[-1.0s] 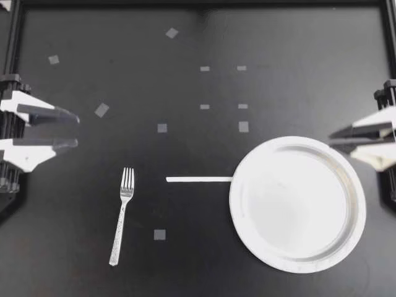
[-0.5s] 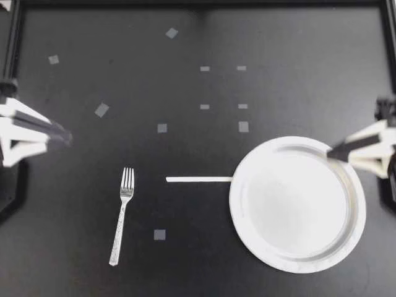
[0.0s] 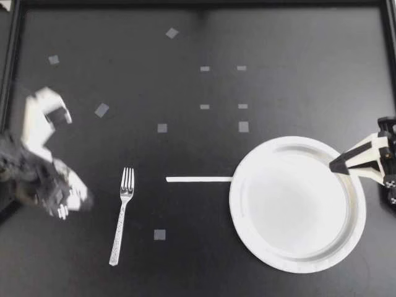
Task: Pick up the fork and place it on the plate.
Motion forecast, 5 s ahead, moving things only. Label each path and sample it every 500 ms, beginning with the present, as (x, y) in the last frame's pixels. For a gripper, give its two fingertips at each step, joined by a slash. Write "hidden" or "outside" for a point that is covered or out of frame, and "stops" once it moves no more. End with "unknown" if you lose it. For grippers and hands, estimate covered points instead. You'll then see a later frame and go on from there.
silver fork: (123, 214) (123, 214) (123, 214) (123, 214) (123, 214) (123, 214) (123, 213) (125, 208) (233, 135) (259, 111) (270, 109)
robot's left gripper: (87, 198)/(87, 198) (106, 245)/(114, 251) (106, 216)/(125, 224) (108, 204)/(129, 214) (114, 207)/(135, 216) (115, 205)/(136, 215) (116, 206)/(131, 212) (124, 204)/(126, 205) (228, 135)/(228, 138) (253, 109)/(253, 111) (265, 107)/(265, 110)
robot's right gripper: (338, 164)/(338, 164) (336, 160)/(336, 160) (341, 158)/(341, 158) (340, 158)/(340, 158) (343, 158)/(343, 158) (344, 159)/(344, 159) (344, 160)/(344, 160) (344, 160)/(344, 160) (340, 145)/(340, 144) (305, 164)/(300, 134) (272, 168)/(268, 138)

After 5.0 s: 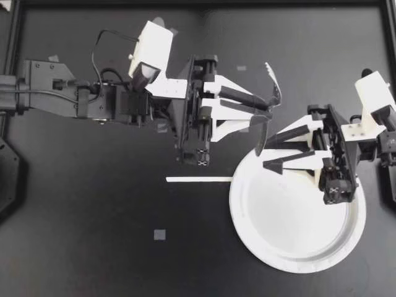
silver fork: (270, 109) (272, 116) (272, 115) (273, 114) (268, 110) (308, 160) (338, 204) (345, 193) (337, 194) (332, 196) (327, 197)
robot's left gripper: (265, 107)/(265, 110) (266, 116)/(266, 119) (266, 119)/(266, 122) (268, 115)/(267, 123) (250, 108)/(246, 159) (167, 117)/(167, 163) (166, 121)/(166, 166) (165, 122)/(166, 167) (166, 122)/(165, 167) (153, 122)/(150, 169) (142, 123)/(137, 171)
robot's right gripper: (272, 168)/(268, 138) (272, 168)/(267, 138) (271, 162)/(268, 143) (280, 152)/(279, 146) (286, 153)/(286, 147) (368, 222)/(369, 217) (385, 233)/(387, 230) (393, 224)/(395, 221) (376, 223)/(379, 220) (374, 230)/(378, 227) (358, 233)/(362, 230)

